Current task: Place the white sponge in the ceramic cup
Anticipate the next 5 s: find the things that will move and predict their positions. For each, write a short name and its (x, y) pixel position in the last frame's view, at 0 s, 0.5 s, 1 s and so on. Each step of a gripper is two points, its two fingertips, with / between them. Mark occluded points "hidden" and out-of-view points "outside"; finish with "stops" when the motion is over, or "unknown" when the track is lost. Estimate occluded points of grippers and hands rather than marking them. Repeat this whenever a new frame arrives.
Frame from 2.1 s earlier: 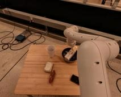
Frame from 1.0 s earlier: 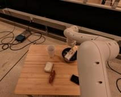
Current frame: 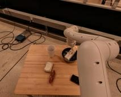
robot's right gripper: (74, 53)/(67, 48) (74, 53)/(67, 48) (74, 53)/(67, 48) (74, 53)/(67, 48) (72, 56)/(63, 51) (69, 64)/(59, 60) (61, 66)/(50, 64) (54, 66)/(44, 66) (54, 67)/(44, 67) (53, 68)/(45, 68) (50, 67)/(48, 67)

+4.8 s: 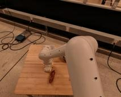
white sponge: (48, 67) (48, 61) (48, 56) (48, 48) (48, 44) (49, 43) (50, 44) (50, 46) (51, 47) stops
robot's right gripper: (51, 68)/(47, 68) (49, 64)/(48, 64) (48, 57)/(47, 57) (48, 49)/(47, 49) (49, 44)/(48, 44) (50, 44)/(49, 44) (52, 45)/(49, 44) (56, 45)/(46, 43) (57, 46)/(46, 44) stops

